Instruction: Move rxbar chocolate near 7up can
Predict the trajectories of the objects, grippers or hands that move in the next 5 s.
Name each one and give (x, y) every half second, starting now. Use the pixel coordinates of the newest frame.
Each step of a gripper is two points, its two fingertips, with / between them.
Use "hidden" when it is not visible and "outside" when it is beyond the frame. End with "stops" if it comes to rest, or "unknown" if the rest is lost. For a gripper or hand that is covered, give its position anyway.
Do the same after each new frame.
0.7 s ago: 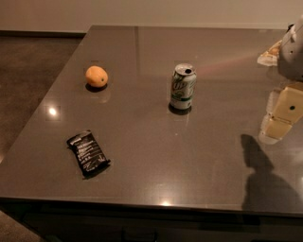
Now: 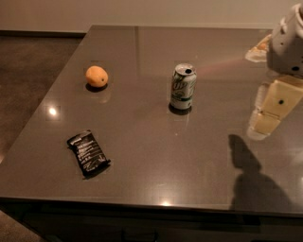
robot gripper: (256, 137)/(248, 57) (211, 136)/(209, 57) (173, 142)/(178, 64) (138, 150)/(150, 76) (104, 159)/(122, 87) (92, 164)/(110, 102) (88, 167)/(106, 111) (86, 170)/(103, 118) (82, 176)/(99, 125) (77, 183)/(94, 131) (76, 183)/(92, 137)

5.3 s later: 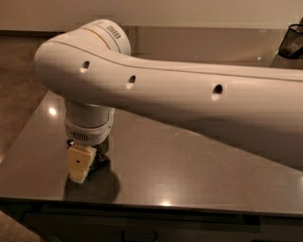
black rxbar chocolate bar: (88, 154) (89, 151) (98, 139) (111, 127) (129, 116) (146, 110) (157, 110) (165, 110) (169, 112) (168, 117) (168, 117)
robot gripper: (77, 181)/(91, 141) (85, 168)/(91, 150) (98, 150)/(100, 142) (113, 135)/(115, 127) (130, 122)/(132, 115) (148, 115)/(149, 107) (160, 115)/(162, 108) (170, 116)/(171, 108) (174, 118)/(175, 109) (172, 130)/(179, 99) (173, 134)/(184, 89)

